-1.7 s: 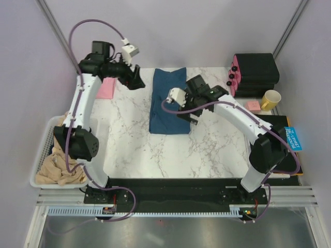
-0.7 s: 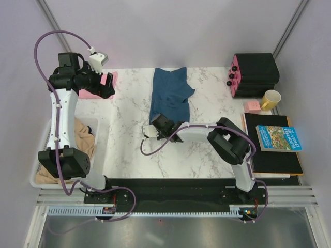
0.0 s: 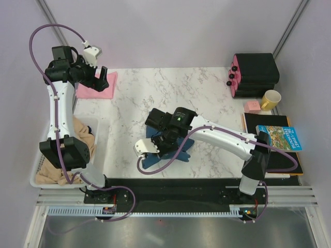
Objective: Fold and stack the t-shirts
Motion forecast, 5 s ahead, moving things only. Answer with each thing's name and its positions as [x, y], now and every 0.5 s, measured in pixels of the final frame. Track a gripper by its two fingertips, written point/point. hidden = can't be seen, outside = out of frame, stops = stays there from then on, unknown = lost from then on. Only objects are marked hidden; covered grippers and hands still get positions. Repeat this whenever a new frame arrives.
dark blue t-shirt: [169, 145] [170, 140] [169, 135] [167, 133] stops
robot's left gripper: [93, 77]/[108, 85] [95, 77]/[110, 85] [99, 78]/[112, 85] [99, 79]/[113, 86] [101, 82]/[114, 88] [124, 95]/[130, 102] [152, 113]/[155, 119] [147, 116]/[152, 123] [149, 122]/[154, 128] [148, 126]/[150, 128] [148, 129]/[148, 129]
robot's right gripper: [165, 153]/[165, 153] [172, 130]/[172, 130] [166, 121]/[166, 121] [162, 119]/[158, 103] [165, 109]/[164, 93] [186, 105]/[190, 91] [177, 107]/[180, 101] [167, 108]/[169, 102] [170, 116]/[172, 111] [169, 116]/[171, 111] [169, 115]/[170, 113]

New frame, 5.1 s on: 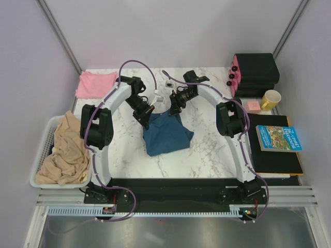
robot's left gripper: [148, 129]/[148, 129] [148, 129]/[148, 129] [148, 129]/[148, 129] [149, 129]/[149, 129] [149, 129]/[149, 129] [149, 119]/[149, 119] [147, 120]/[147, 120] [147, 117]/[147, 117] [150, 113]/[150, 113] [152, 112]/[152, 112] [148, 105]/[157, 114]
robot's right gripper: [169, 116]/[170, 111] [167, 114]/[168, 110] [166, 113]/[168, 108] [166, 114]/[168, 109] [168, 112]/[168, 112] [169, 109]/[169, 109] [173, 108]/[173, 108] [177, 110]/[177, 110] [180, 107]/[180, 107] [181, 107]/[181, 107] [182, 114]/[187, 105]

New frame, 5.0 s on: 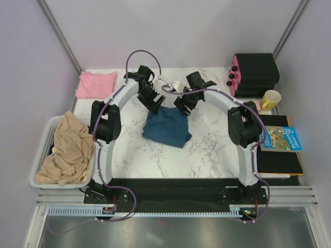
dark blue t-shirt: [167, 127] [165, 123] [165, 123] [165, 123] [165, 123] [166, 121] [165, 121] [164, 121] [164, 120] [165, 117] [165, 114]
robot's left gripper: [148, 105]/[157, 114] [134, 95]/[146, 105] [128, 96]/[141, 107] [135, 102]/[144, 116] [145, 104]/[151, 117] [149, 111]/[152, 123] [146, 91]/[152, 103] [98, 75]/[112, 85] [80, 89]/[96, 97] [79, 88]/[95, 97] [78, 84]/[94, 92]
robot's right gripper: [182, 114]/[187, 105] [184, 107]/[191, 96] [189, 111]/[196, 99] [205, 115]/[212, 99] [208, 111]/[216, 95] [205, 105]/[213, 89] [201, 107]/[209, 92] [181, 129]/[183, 114] [164, 148]/[164, 133] [163, 137]/[165, 122] [161, 132]/[163, 119]

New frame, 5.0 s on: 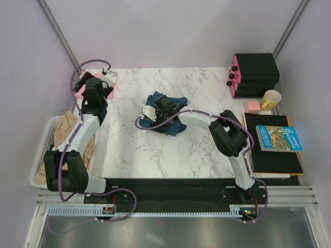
dark blue t-shirt: [164, 114] [167, 116] [169, 107] [165, 79] [156, 81] [153, 92] [153, 93] [153, 93] [154, 92] [155, 89] [152, 83]
robot's left gripper: [78, 83]/[94, 92] [74, 80]/[90, 89] [74, 84]/[91, 92] [66, 90]/[84, 97] [68, 99]/[87, 105] [73, 92]/[92, 100] [121, 93]/[130, 108] [149, 96]/[154, 111] [150, 100]/[153, 115] [152, 101]/[152, 105] [150, 92]/[150, 92]
robot's right gripper: [161, 132]/[163, 119] [164, 126]/[164, 125] [174, 114]/[174, 114] [165, 77]/[165, 77] [151, 83]/[151, 83] [152, 108]/[152, 93] [178, 92]/[184, 76] [219, 85]/[230, 71] [220, 84]/[231, 69] [219, 78]/[231, 63] [218, 78]/[230, 63]

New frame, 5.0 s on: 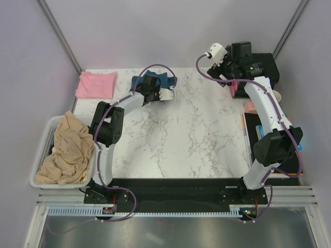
dark blue t-shirt: [153, 83] [133, 71] [116, 55] [109, 47] [98, 46] [90, 52] [91, 67] [94, 77] [96, 81] stops
robot's left gripper: [151, 94]/[151, 94] [128, 63]/[128, 63] [97, 27]/[97, 27] [106, 29]/[106, 29] [98, 30]/[98, 30] [87, 42]/[87, 42] [93, 55]/[93, 55] [98, 68]/[98, 68] [97, 78]/[100, 85] [99, 83]/[102, 95] [94, 77]/[101, 89]
robot's right gripper: [218, 78]/[230, 63] [218, 81]/[230, 66] [217, 84]/[229, 69] [218, 84]/[231, 70] [217, 85]/[230, 71] [216, 86]/[229, 71] [216, 87]/[229, 73] [217, 88]/[229, 74] [218, 88]/[229, 73] [217, 89]/[229, 74] [216, 91]/[227, 76]

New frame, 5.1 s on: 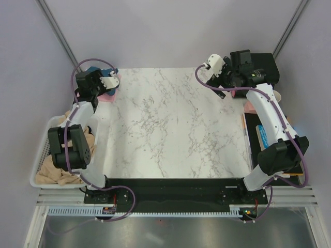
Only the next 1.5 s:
robot's left gripper: [91, 74]/[98, 85] [93, 79]/[93, 79] [98, 92]/[98, 92] [88, 77]/[96, 85]

